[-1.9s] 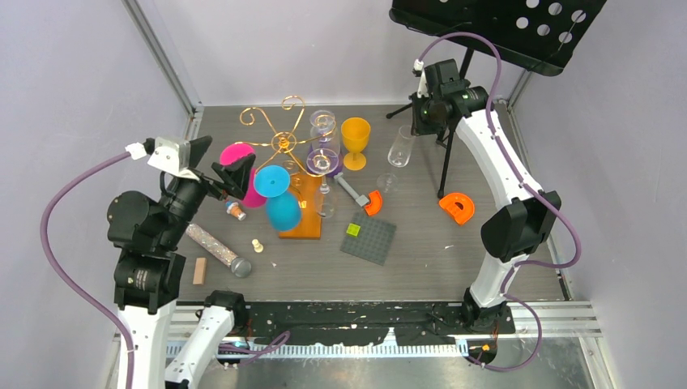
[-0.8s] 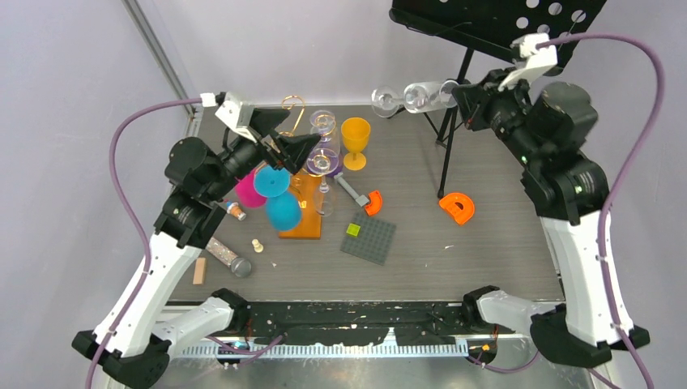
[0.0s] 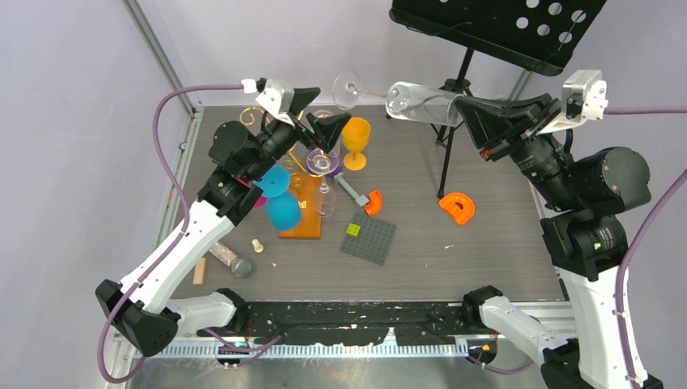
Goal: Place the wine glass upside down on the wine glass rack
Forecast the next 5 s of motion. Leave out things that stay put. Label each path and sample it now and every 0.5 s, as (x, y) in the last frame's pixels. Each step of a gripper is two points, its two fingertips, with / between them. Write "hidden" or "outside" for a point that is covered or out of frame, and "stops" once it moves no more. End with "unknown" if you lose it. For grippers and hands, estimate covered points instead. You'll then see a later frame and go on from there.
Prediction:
clear champagne flute: (406, 101) (403, 104) (399, 108) (395, 112) (389, 108) (386, 113) (381, 162) (370, 240) (367, 256) (361, 259) (354, 261)
robot's left gripper: (320, 91)/(349, 113) (325, 84)/(341, 95) (333, 84)/(334, 84) (327, 83)/(328, 84) (318, 84)/(319, 85) (310, 85)/(311, 86) (331, 114)/(331, 115) (350, 170)/(350, 171) (355, 185)/(355, 186) (358, 190)/(358, 191) (361, 182)/(360, 192)
robot's right gripper: (459, 96)/(461, 95) (455, 100)/(456, 99) (453, 104)/(454, 103) (448, 122)/(453, 116) (440, 137)/(450, 123) (439, 147)/(452, 131) (440, 147)/(456, 123) (398, 165)/(404, 142) (387, 190)/(388, 159) (373, 190)/(372, 171) (374, 187)/(374, 186)

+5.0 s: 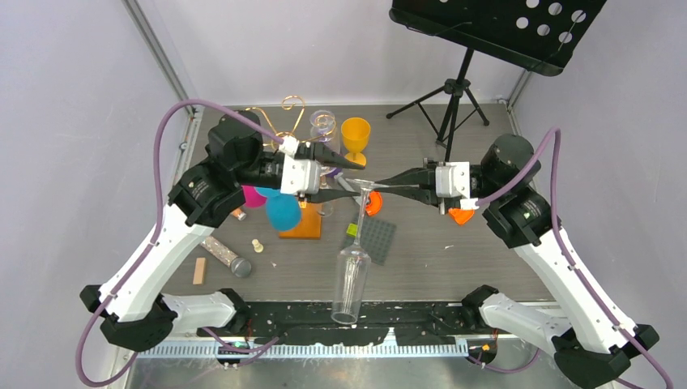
clear champagne flute: (353, 261) (347, 212) (337, 199) (337, 191) (336, 189) (335, 188) (283, 173) (230, 158) (196, 127) (196, 135) (206, 137)
robot's left gripper: (363, 172)/(360, 193) (340, 133)/(354, 178) (357, 149)/(367, 179) (369, 167)/(371, 173) (370, 169)/(371, 174) (369, 172)/(370, 173) (299, 149)/(300, 150) (247, 124)/(248, 126) (205, 93)/(206, 94) (202, 108)/(203, 108) (206, 111)/(207, 111)
robot's right gripper: (375, 185)/(375, 184) (388, 155)/(388, 154) (383, 146)/(383, 145) (383, 141)/(384, 141) (384, 140)/(384, 140) (386, 142)/(388, 139) (372, 131)/(385, 109) (344, 113)/(353, 95) (327, 131)/(332, 121) (339, 142)/(344, 130) (337, 142)/(342, 131)

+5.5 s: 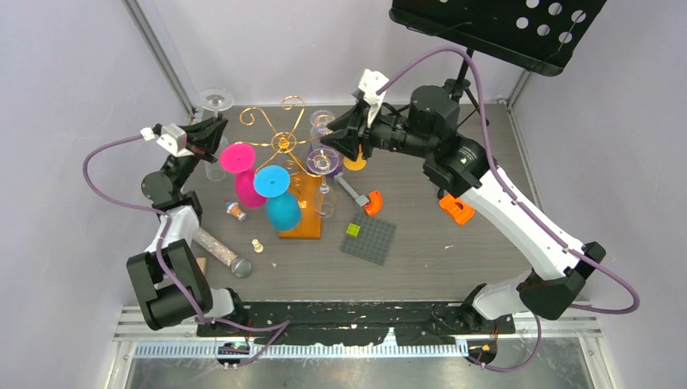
clear champagne flute: (216, 139) (222, 142) (228, 146) (235, 149) (239, 148) (242, 146) stops
robot's left gripper: (223, 117)/(224, 118) (232, 122)/(233, 123) (245, 128)/(245, 129) (251, 132)/(251, 133) (255, 130)/(256, 131) (261, 131)/(262, 132) (262, 125)/(263, 126) (261, 122)/(261, 123) (253, 117)/(253, 118) (252, 122)/(253, 123) (254, 129)/(255, 130)
robot's right gripper: (321, 139)/(327, 126) (291, 132)/(297, 120) (279, 144)/(284, 134) (275, 148)/(280, 140) stops

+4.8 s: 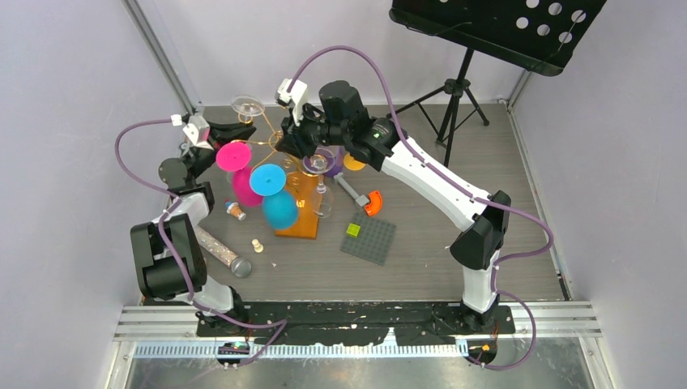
robot's left gripper: (253, 125)/(253, 126) (252, 126)/(257, 132) (248, 126)/(256, 135) (217, 116)/(239, 138) (200, 117)/(229, 140) (179, 120)/(217, 137) (166, 100)/(205, 115) (171, 76)/(206, 83) (162, 59)/(202, 57) (183, 57)/(202, 51) (160, 55)/(178, 38)
robot's right gripper: (278, 147)/(280, 142) (278, 148)/(281, 143) (278, 148)/(281, 143) (277, 148)/(280, 142) (276, 135)/(280, 127) (292, 108)/(299, 97) (348, 73)/(360, 68) (355, 106)/(368, 106) (360, 117)/(372, 116) (363, 121)/(376, 120) (363, 115)/(376, 114)

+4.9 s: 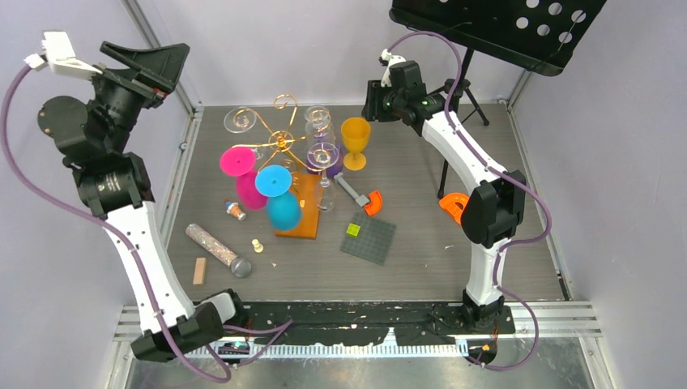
robot's left gripper: (167, 59)/(183, 43) (134, 36)/(169, 41) (130, 35)/(151, 36) (183, 69)/(211, 61) (254, 109)/(271, 103) (259, 125)/(279, 118) (253, 124)/(273, 117) (254, 126)/(275, 119) (262, 127)/(282, 122) (274, 130)/(293, 126) (273, 131)/(288, 127)
robot's right gripper: (363, 115)/(376, 114) (363, 116)/(376, 115) (364, 115)/(377, 114) (366, 116)/(379, 115) (374, 120)/(388, 119) (381, 122)/(395, 121) stops

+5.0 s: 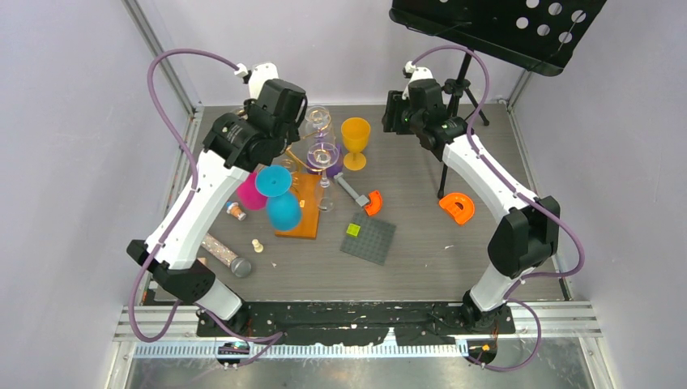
pink plastic wine glass: (246, 177) (246, 177) (246, 177) (246, 177) (245, 177) (245, 177) (243, 175) (239, 172) (235, 164) (232, 155) (229, 149)
blue plastic wine glass: (280, 199) (280, 199) (280, 199) (280, 199) (279, 199) (278, 199) (275, 198) (269, 197) (260, 193) (251, 188) (245, 184)
slender clear wine glass: (324, 177) (324, 177) (324, 177) (324, 177) (324, 178) (323, 178) (321, 180) (316, 183) (309, 184) (301, 185) (294, 184)
robot's left gripper: (272, 131)/(287, 127) (272, 134)/(287, 130) (276, 131)/(291, 128) (270, 127)/(287, 124) (261, 130)/(277, 124) (267, 129)/(277, 124) (269, 126)/(273, 124) (270, 125)/(274, 124) (272, 121)/(276, 121) (272, 118)/(276, 118) (273, 115)/(277, 115)

